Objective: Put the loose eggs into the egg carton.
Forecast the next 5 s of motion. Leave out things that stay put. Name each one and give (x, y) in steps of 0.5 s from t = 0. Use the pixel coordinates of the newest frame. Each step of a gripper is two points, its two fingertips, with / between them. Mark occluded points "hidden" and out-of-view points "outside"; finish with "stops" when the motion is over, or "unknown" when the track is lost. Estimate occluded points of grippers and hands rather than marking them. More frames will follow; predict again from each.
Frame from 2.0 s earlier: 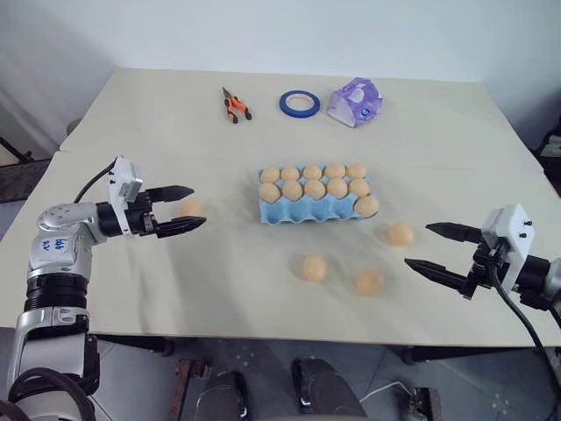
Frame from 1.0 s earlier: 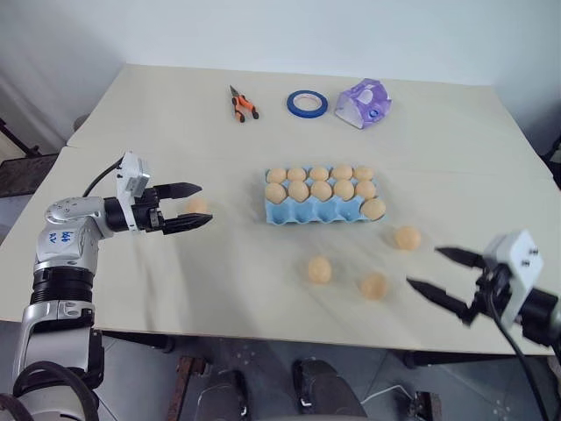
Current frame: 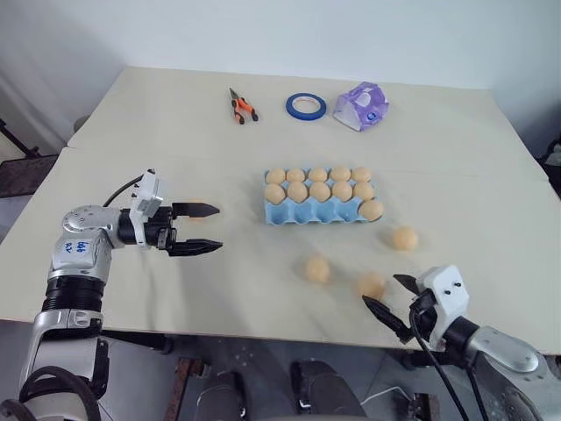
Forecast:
brown egg: (372, 286) (380, 282) (373, 199) (361, 200) (354, 207) stops
brown egg: (406, 239) (406, 239) (404, 239) (407, 239) (409, 239) (409, 239) (409, 239) (407, 225) (402, 202) (379, 180) (336, 202)
left gripper: (220, 210)/(224, 244) (221, 208)/(225, 242) (221, 204)/(227, 237) (221, 202)/(228, 235) (219, 200)/(228, 233) (222, 195)/(231, 228) (224, 196)/(232, 229) (223, 196)/(231, 229) (220, 196)/(229, 229) stops
right gripper: (393, 275)/(362, 296) (387, 272)/(363, 285) (381, 190)/(355, 203) (383, 183)/(354, 201) (393, 180)/(361, 202) (479, 234)/(441, 256) (471, 220)/(433, 239) (441, 206)/(408, 221) (423, 190)/(393, 203) (387, 172)/(361, 184) (343, 187)/(318, 205)

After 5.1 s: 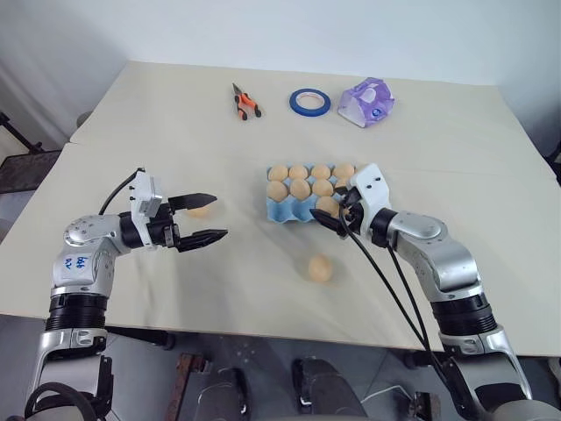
brown egg: (320, 268) (323, 270) (323, 271) (323, 271) (322, 268) (323, 237) (313, 196) (303, 209) stops
left gripper: (217, 198)/(228, 232) (215, 203)/(224, 239) (217, 202)/(225, 239) (217, 202)/(225, 239) (217, 203)/(225, 240) (218, 200)/(226, 236) (218, 199)/(228, 235) (211, 198)/(224, 232) (185, 197)/(203, 227) (158, 196)/(183, 221) (179, 189)/(203, 212)
right gripper: (334, 189)/(309, 210) (374, 192)/(348, 220) (363, 222)/(341, 252) (342, 239)/(322, 271) (326, 252)/(308, 282) (329, 231)/(310, 247) (322, 188)/(300, 204) (321, 185)/(298, 212) (354, 191)/(333, 222) (386, 198)/(367, 232) (395, 200)/(376, 234)

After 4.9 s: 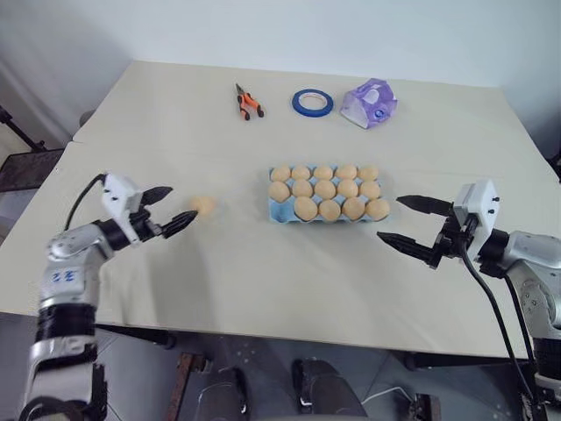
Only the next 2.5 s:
brown egg: (202, 206) (199, 206) (211, 191) (271, 195) (283, 210) (281, 210)
left gripper: (174, 189)/(198, 212) (199, 189)/(221, 211) (212, 182)/(231, 196) (278, 177)/(290, 201) (281, 178)/(292, 209) (269, 173)/(281, 203)

